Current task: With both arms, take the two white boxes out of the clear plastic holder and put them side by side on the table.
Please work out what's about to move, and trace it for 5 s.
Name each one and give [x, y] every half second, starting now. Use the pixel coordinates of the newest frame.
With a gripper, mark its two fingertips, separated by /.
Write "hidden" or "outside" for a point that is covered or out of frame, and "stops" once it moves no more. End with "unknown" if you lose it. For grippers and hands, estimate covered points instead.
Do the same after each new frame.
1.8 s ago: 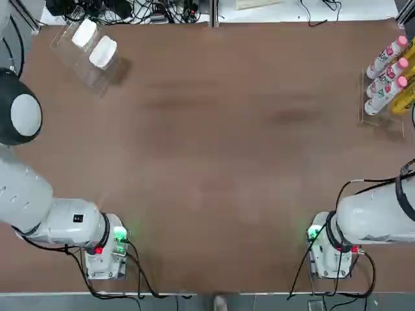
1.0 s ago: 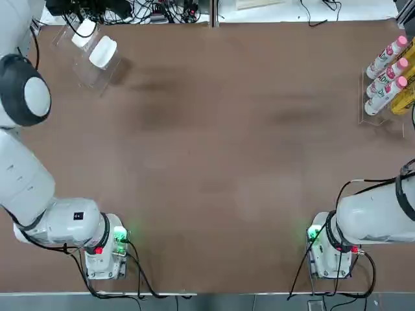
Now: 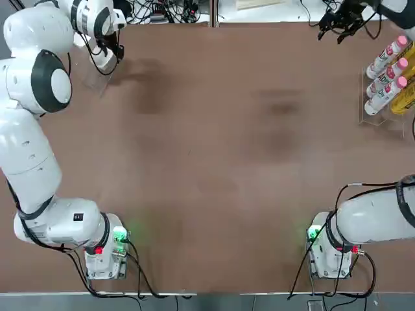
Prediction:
white box: [103, 52] [103, 52] [111, 56] [148, 72] [185, 89] [213, 103] [223, 109] [226, 111] [228, 112] stops
left gripper: [99, 49]/[120, 60] [99, 50]/[116, 60] [107, 54]/[121, 62] [144, 68]/[159, 76] [182, 83]/[197, 90] [209, 98]/[224, 103] [195, 89]/[211, 93] [160, 64]/[176, 67] [124, 40]/[141, 40] [95, 33]/[112, 39] [80, 31]/[96, 41]
right gripper: [319, 39]/[338, 43] [302, 50]/[321, 54] [287, 61]/[304, 66] [273, 72]/[290, 78] [260, 83]/[275, 90] [254, 87]/[270, 95] [250, 91]/[265, 100] [243, 96]/[257, 108] [237, 101]/[249, 116] [233, 109]/[245, 122] [233, 111]/[244, 123]

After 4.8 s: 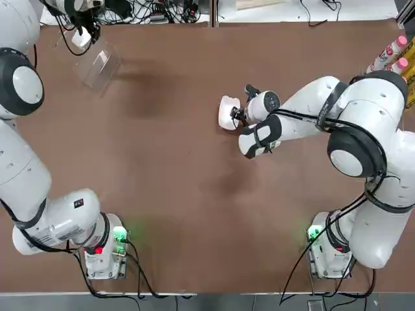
white box: [229, 113] [231, 109] [234, 104] [239, 93] [246, 75] [252, 64] [263, 57] [269, 54] [267, 59] [264, 63] [263, 65]
white box: [84, 34] [87, 34] [91, 34] [109, 40] [149, 60] [183, 82] [208, 97] [227, 107] stops
left gripper: [78, 31]/[95, 41] [83, 31]/[98, 40] [87, 30]/[102, 39] [105, 36]/[119, 44] [144, 54]/[158, 62] [177, 76]/[192, 83] [202, 93]/[217, 98] [218, 102]/[236, 104] [209, 84]/[230, 79] [172, 46]/[194, 39] [132, 24]/[153, 21]
right gripper: [231, 113]/[244, 125] [234, 107]/[243, 120] [237, 101]/[243, 115] [243, 88]/[246, 102] [250, 69]/[253, 83] [257, 59]/[258, 73] [265, 51]/[268, 65] [269, 49]/[272, 63] [266, 53]/[269, 68] [263, 56]/[265, 72] [262, 58]/[263, 75]

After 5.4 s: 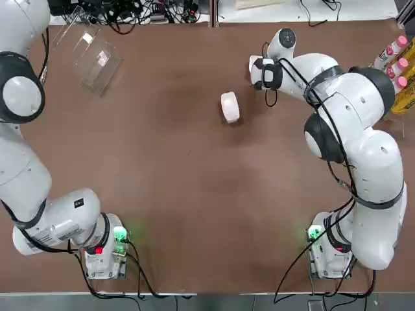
white box: [230, 107] [230, 107] [230, 107] [230, 107] [230, 107] [230, 107] [230, 107] [231, 107] [232, 101] [243, 80] [264, 58]
left gripper: [114, 23]/[136, 21] [80, 20]/[102, 19] [66, 19]/[88, 18] [63, 18]/[85, 16] stops
right gripper: [261, 58]/[263, 76] [256, 60]/[264, 78] [250, 62]/[264, 80] [245, 62]/[264, 76] [236, 70]/[254, 81] [233, 90]/[246, 105] [229, 99]/[240, 116] [229, 101]/[238, 115] [231, 95]/[239, 110] [246, 73]/[250, 87] [269, 52]/[271, 65]

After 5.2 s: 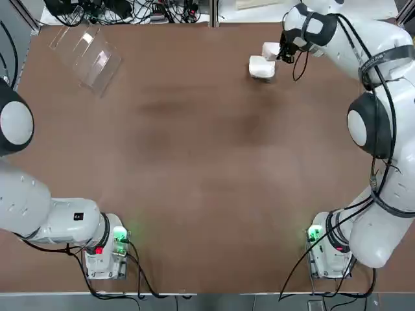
white box: [273, 51] [296, 60] [292, 64] [289, 69] [286, 73] stops
right gripper: [279, 47]/[279, 60] [298, 54]/[299, 69] [293, 58]/[295, 73] [289, 62]/[291, 78] [285, 65]/[287, 82] [285, 65]/[287, 83] [283, 62]/[291, 81] [285, 59]/[295, 77] [291, 43]/[301, 63] [294, 35]/[309, 50] [295, 34]/[314, 43]

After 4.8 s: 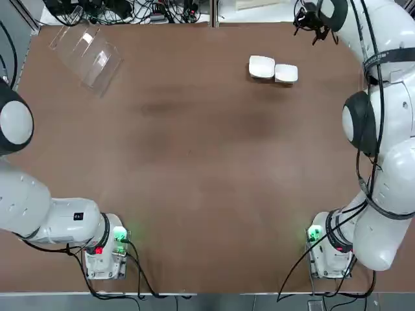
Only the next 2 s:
right gripper: [294, 35]/[313, 44] [296, 32]/[315, 41] [301, 26]/[320, 34] [309, 15]/[329, 20] outside

